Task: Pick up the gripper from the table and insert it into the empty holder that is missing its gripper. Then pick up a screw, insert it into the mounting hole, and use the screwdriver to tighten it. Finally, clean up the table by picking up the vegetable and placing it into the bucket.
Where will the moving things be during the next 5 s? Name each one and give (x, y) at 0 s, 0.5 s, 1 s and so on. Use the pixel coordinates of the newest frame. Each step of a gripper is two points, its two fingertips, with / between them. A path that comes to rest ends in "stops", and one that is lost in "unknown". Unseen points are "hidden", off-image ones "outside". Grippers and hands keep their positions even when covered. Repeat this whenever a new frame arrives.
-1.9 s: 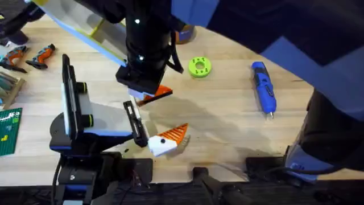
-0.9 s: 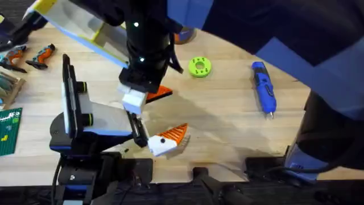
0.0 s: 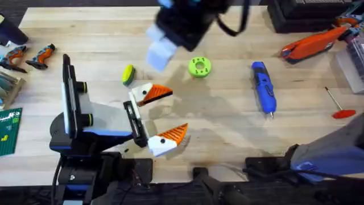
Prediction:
left gripper: (172, 92)/(188, 124) (172, 92)/(188, 124) (173, 93)/(187, 122) (175, 97)/(185, 117) (177, 101)/(182, 111) (179, 105)/(180, 107) stops
right gripper: (158, 66)/(155, 57) (218, 55)/(220, 49) (256, 59)/(259, 54) (258, 59)/(260, 54) (260, 58)/(262, 54) (260, 60)/(266, 56) (253, 72)/(276, 69) (249, 78)/(282, 76) (249, 78)/(280, 77) (246, 81)/(277, 79) (250, 82)/(272, 80)

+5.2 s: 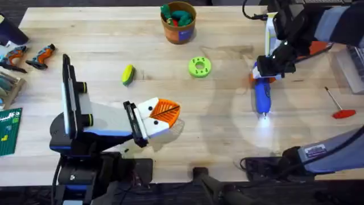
blue electric screwdriver: (262, 89) (261, 70) (251, 28) (229, 1) (207, 7) (185, 21) (170, 34) (159, 44) (148, 54) (144, 59) (143, 60)
right gripper: (254, 82)/(270, 80) (252, 62)/(269, 60) (249, 32)/(267, 31) outside outside outside (158, 39)/(166, 17) (148, 55)/(156, 29) (138, 72)/(146, 44) (134, 77)/(142, 51) (134, 78)/(141, 52)

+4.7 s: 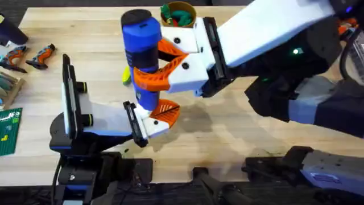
blue electric screwdriver: (143, 59) (143, 60) (139, 54) (135, 42) (148, 38) (187, 45) (226, 52) (249, 56) stops
left gripper: (179, 105)/(180, 107) (179, 105)/(180, 107) (179, 105)/(180, 107) (179, 105)/(180, 107) (178, 103)/(181, 109) (176, 99)/(184, 114) (174, 94)/(186, 120) (154, 80)/(174, 105) (105, 50)/(139, 60) (101, 54)/(135, 59) (107, 66)/(138, 70)
right gripper: (134, 77)/(141, 51) (133, 78)/(140, 52) (126, 64)/(134, 38) (115, 39)/(123, 14) (126, 30)/(133, 7) (170, 42)/(175, 23) (214, 55)/(216, 40) (246, 56)/(250, 44) (262, 39)/(271, 30) (262, 50)/(269, 43) (258, 67)/(262, 62)

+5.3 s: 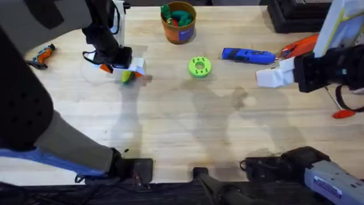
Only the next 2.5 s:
yellow and green toy corn: (129, 75) (129, 75) (128, 73) (145, 50) (163, 28) (173, 14)
left gripper: (111, 73)/(140, 76) (115, 79)/(142, 81) (122, 73)/(134, 77) (139, 51)/(151, 54) (157, 29)/(169, 31) (167, 16)/(180, 17)

